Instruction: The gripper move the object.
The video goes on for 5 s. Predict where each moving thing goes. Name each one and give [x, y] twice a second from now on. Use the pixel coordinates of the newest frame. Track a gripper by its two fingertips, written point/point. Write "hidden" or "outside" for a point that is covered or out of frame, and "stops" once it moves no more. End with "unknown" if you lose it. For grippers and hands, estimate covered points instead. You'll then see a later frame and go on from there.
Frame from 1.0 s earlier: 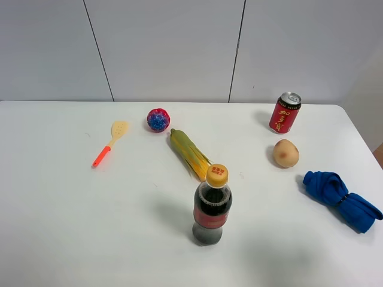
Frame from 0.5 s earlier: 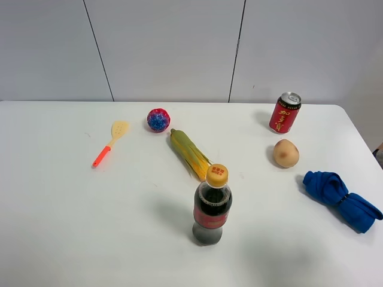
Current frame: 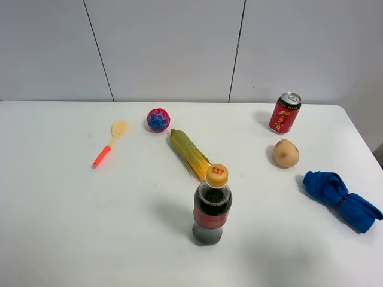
red and blue speckled ball: [159, 120] [159, 120] [159, 120] [159, 120] [159, 120] [159, 120] [160, 119] [161, 119] [159, 120] [175, 99] [216, 118]
black robot gripper: outside [81, 93]/[65, 73] [119, 95]/[109, 77] [152, 100]/[149, 85] [158, 107]/[158, 94] [163, 116]/[163, 103] [167, 118]/[168, 106] [168, 119]/[169, 108] [166, 118]/[170, 109] [181, 98]/[185, 90] [224, 119]/[229, 111]

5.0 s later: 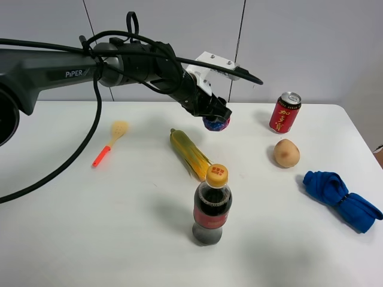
red and blue speckled ball: [216, 118] [212, 136] [211, 142] stops
black robot gripper: [224, 119]/[229, 111] [220, 139]/[225, 132] [219, 145]/[224, 138] [219, 146]/[224, 139] [215, 148]/[227, 143] [211, 99]/[226, 93] outside outside outside outside outside

